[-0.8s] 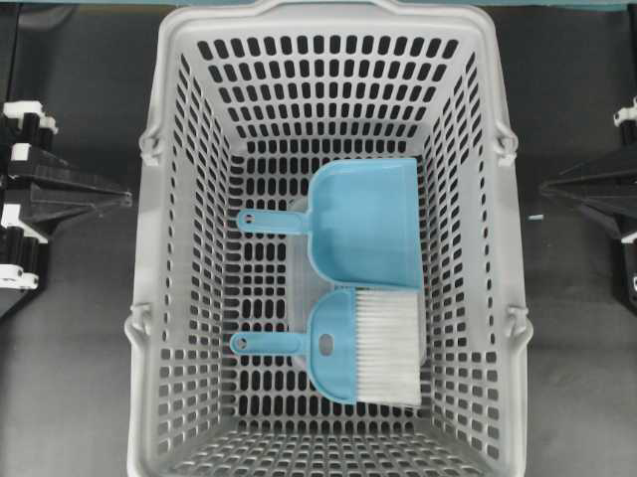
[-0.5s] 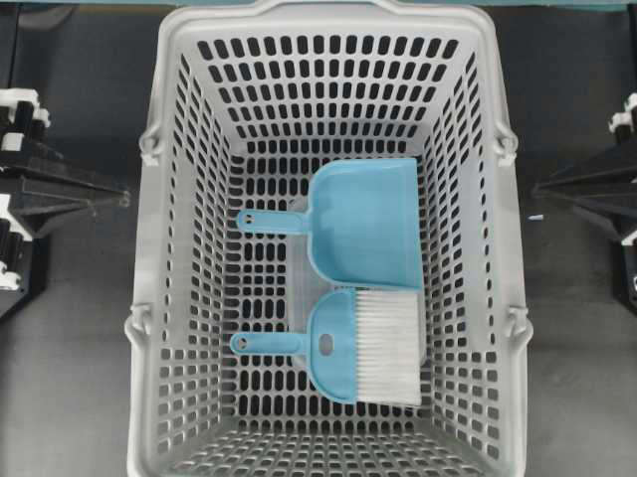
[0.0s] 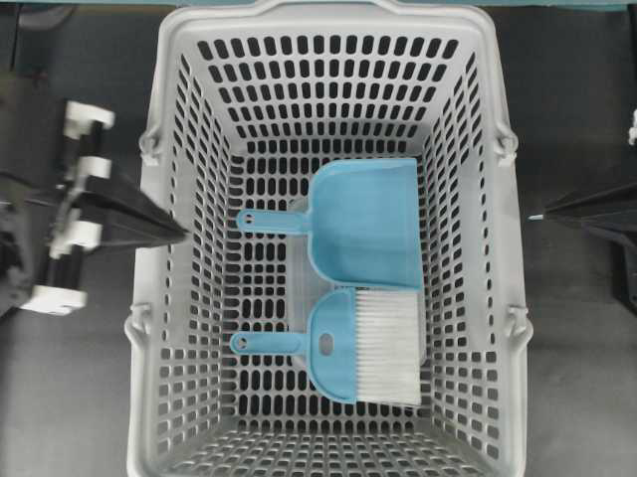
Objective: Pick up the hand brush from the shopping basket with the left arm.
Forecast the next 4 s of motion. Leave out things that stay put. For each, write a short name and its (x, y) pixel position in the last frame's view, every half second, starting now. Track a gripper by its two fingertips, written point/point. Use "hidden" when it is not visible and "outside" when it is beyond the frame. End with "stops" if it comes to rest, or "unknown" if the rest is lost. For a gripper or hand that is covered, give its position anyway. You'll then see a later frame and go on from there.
blue hand brush with white bristles: (344, 346) (344, 346) (344, 346) (344, 346) (344, 346) (344, 346) (344, 346) (355, 343) (361, 341)
robot's left gripper: (191, 233)/(190, 241) (238, 277)/(236, 285) (267, 270)/(263, 351) (271, 293)/(267, 368) (278, 303)/(275, 374) (270, 304)/(266, 372) (279, 316)/(276, 365) (278, 330)/(276, 352) (293, 321)/(290, 348)
robot's right gripper: (568, 230)/(567, 216) (577, 265)/(569, 183) (588, 260)/(580, 179) (584, 251)/(579, 173) stops

